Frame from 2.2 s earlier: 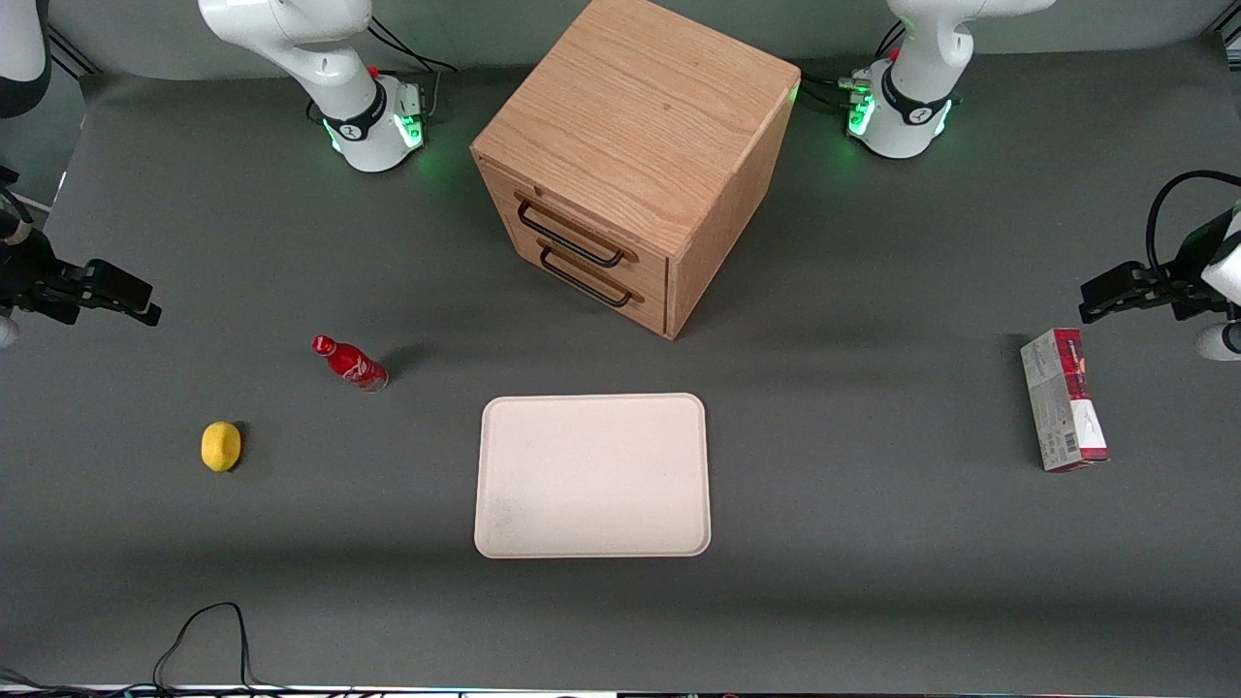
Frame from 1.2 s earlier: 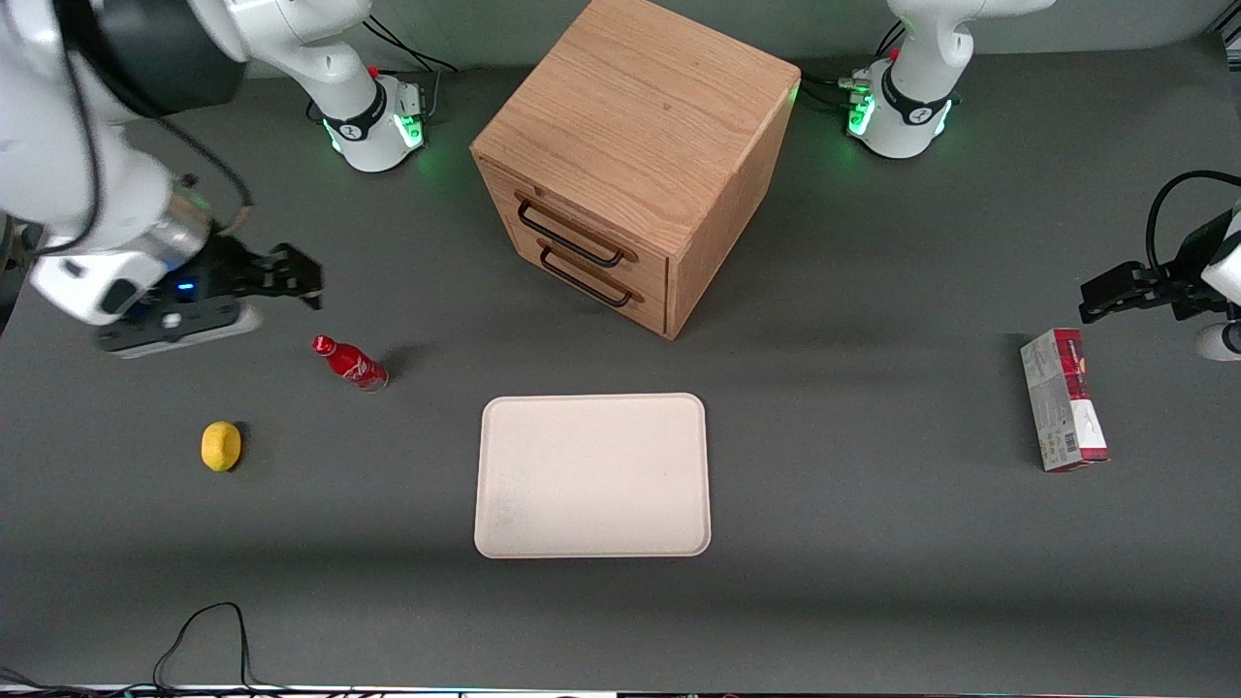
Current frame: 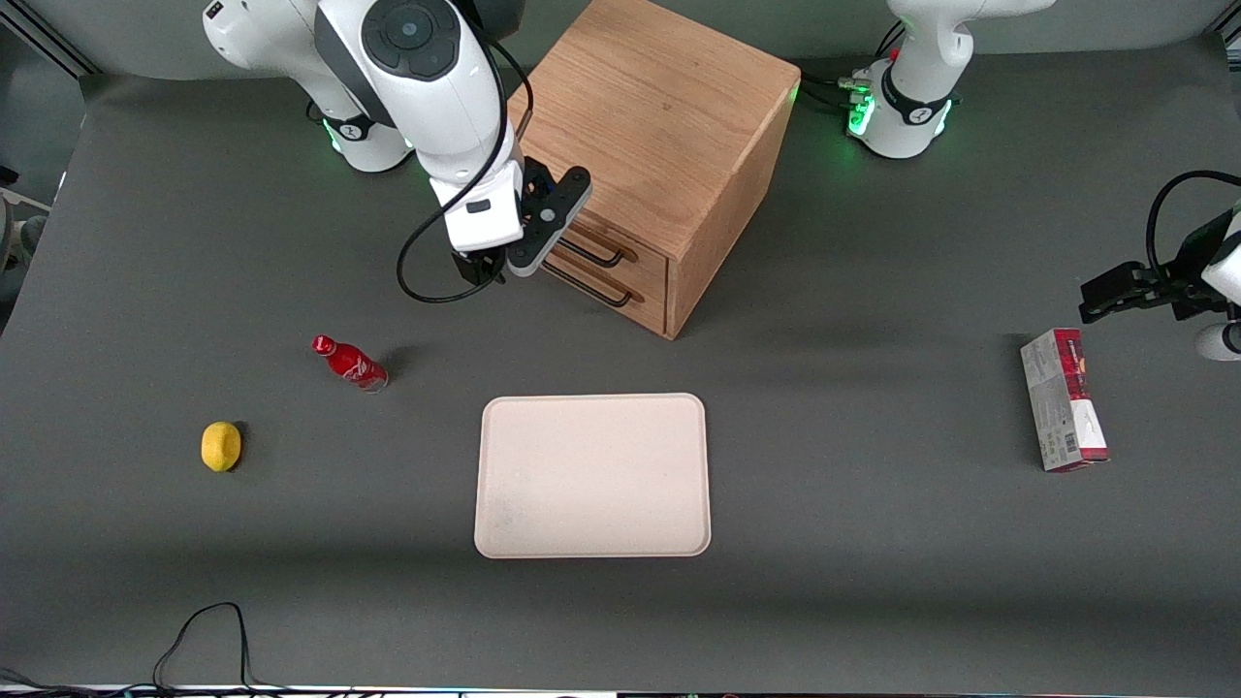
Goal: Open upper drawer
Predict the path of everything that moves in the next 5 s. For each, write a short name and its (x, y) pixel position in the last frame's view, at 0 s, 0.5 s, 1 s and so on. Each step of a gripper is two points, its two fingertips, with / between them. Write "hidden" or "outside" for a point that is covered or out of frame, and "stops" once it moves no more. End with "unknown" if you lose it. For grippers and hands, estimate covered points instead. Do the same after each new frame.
upper wooden drawer with black handle: (617, 163) (617, 163) (617, 163) (617, 163) (617, 163) (617, 163) (617, 163) (617, 163) (616, 164) (612, 169) (601, 187)
gripper: (500, 277)/(541, 224) (510, 275)/(545, 218) (519, 270)/(552, 212) (525, 281)/(557, 227) (529, 286)/(560, 233) (533, 290)/(564, 239) (534, 291)/(565, 239) (538, 290)/(566, 236) (539, 296)/(565, 243) (538, 305)/(565, 253) (519, 323)/(549, 271)

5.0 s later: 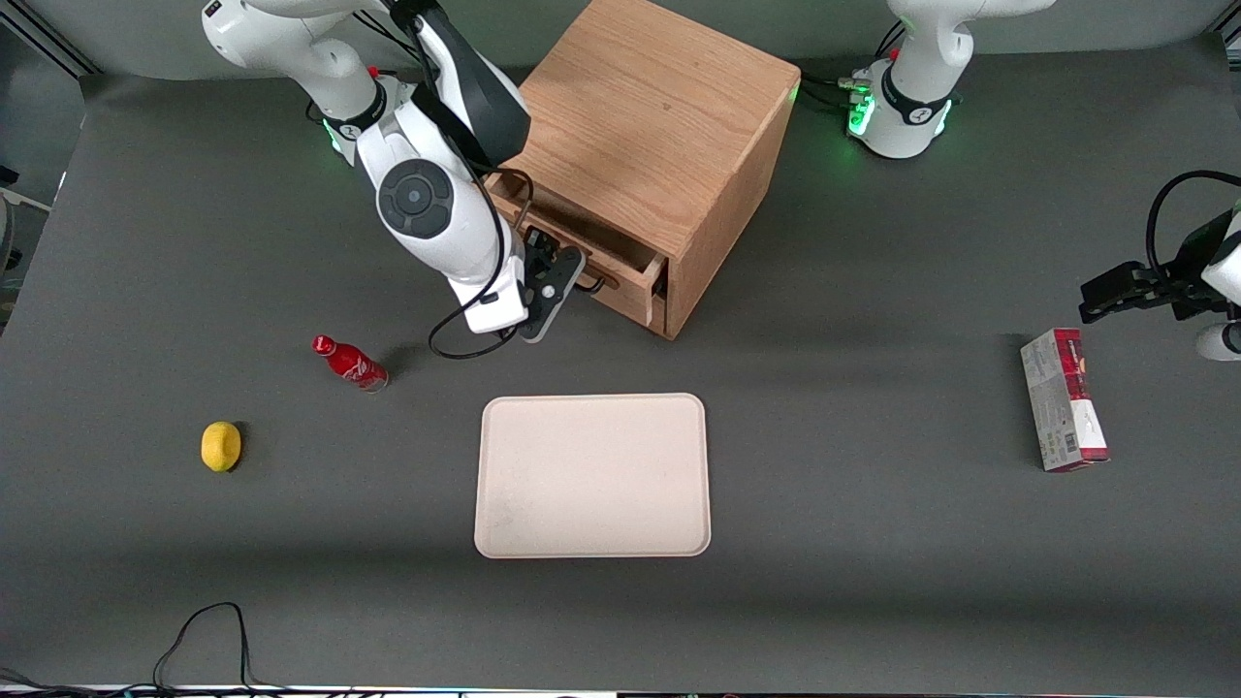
upper wooden drawer with black handle: (601, 186) (589, 203) (577, 220) (562, 242) (548, 264) (539, 278) (531, 290) stops
gripper: (520, 322)/(550, 270) (513, 340)/(544, 288) (500, 363)/(532, 310) (481, 383)/(515, 331) (451, 404)/(489, 354) (442, 417)/(481, 367) (430, 433)/(470, 384) (423, 433)/(465, 381) (361, 420)/(412, 368) (209, 383)/(282, 352) (124, 354)/(203, 343)

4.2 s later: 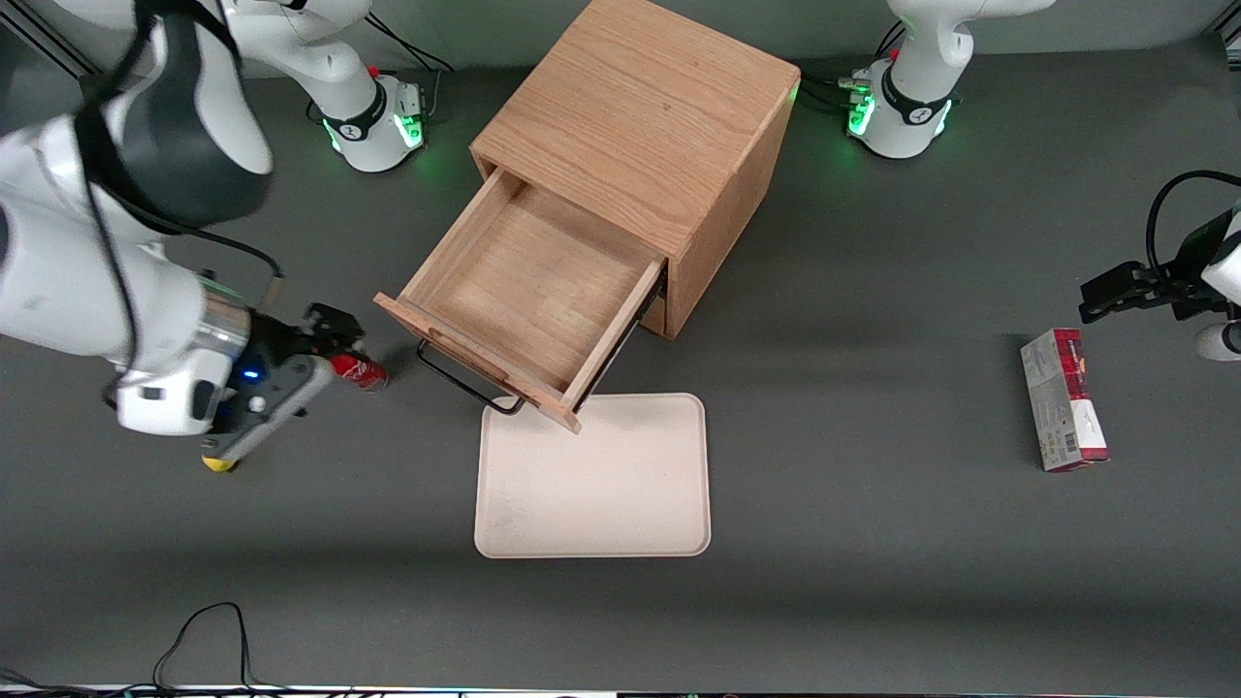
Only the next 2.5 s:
gripper: (300, 406)/(358, 357) (184, 369)/(263, 350) (104, 340)/(181, 331) (86, 319)/(162, 313) (81, 324)/(157, 321) (79, 325)/(154, 324)

